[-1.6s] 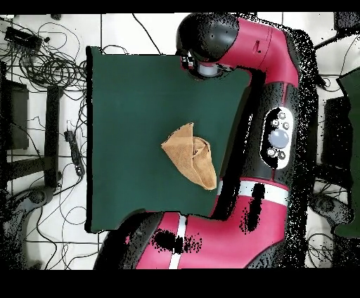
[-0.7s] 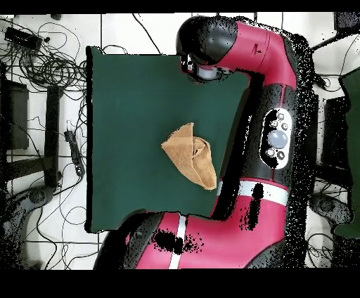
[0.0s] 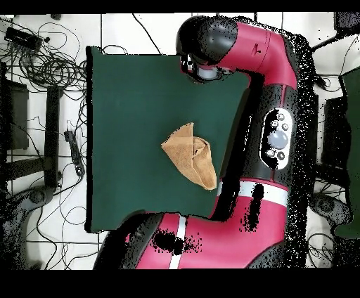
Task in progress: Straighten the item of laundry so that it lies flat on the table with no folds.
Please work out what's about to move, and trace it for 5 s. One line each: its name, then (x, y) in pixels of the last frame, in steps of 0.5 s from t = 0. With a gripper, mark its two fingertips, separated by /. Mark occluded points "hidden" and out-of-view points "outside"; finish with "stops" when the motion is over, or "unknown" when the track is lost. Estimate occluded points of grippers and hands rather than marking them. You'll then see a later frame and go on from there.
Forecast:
gripper: (202, 71)/(202, 71) (202, 71)/(202, 71) (195, 71)/(209, 72) (195, 71)/(209, 72) (195, 71)/(209, 72) (196, 71)/(209, 73) (196, 71)/(210, 72) (197, 67)/(210, 68) stops

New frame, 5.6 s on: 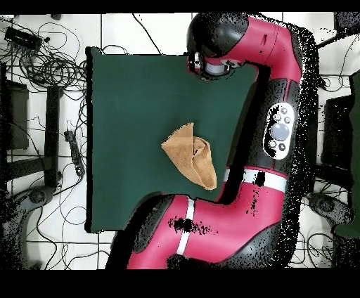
gripper: (200, 72)/(213, 73) (203, 74)/(216, 76) (203, 74)/(216, 76) (203, 74)/(216, 75) (216, 75)/(228, 78) (229, 74)/(242, 77) (229, 76)/(242, 79) (222, 78)/(235, 80) (211, 77)/(224, 79) stops

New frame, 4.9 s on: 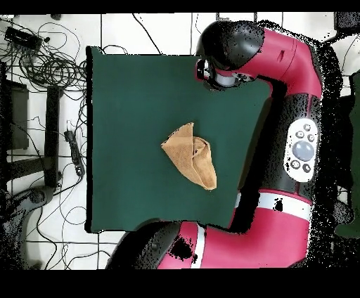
gripper: (209, 78)/(222, 80) (207, 78)/(221, 80) (203, 80)/(216, 82) (201, 82)/(214, 84) (197, 82)/(211, 83) (191, 82)/(205, 83) (191, 82)/(205, 83) (194, 82)/(207, 84) stops

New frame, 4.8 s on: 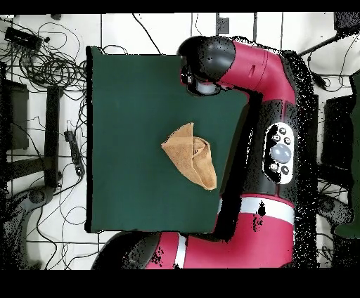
gripper: (195, 80)/(209, 82) (196, 80)/(209, 81) (197, 72)/(210, 73) (195, 73)/(208, 74) (194, 82)/(207, 83) (196, 86)/(209, 87) (197, 83)/(211, 84) (198, 87)/(211, 88) (202, 89)/(215, 90) stops

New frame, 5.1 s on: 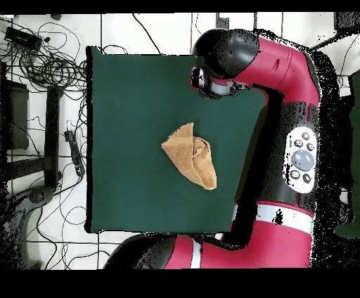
gripper: (204, 86)/(218, 88) (205, 82)/(218, 84) (205, 81)/(218, 83) (205, 80)/(218, 82) (206, 78)/(219, 80) (204, 84)/(217, 86) stops

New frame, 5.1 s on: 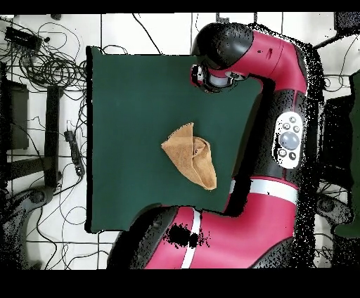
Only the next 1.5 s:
gripper: (202, 85)/(214, 87) (200, 84)/(212, 86) (195, 83)/(208, 85) (194, 83)/(207, 85)

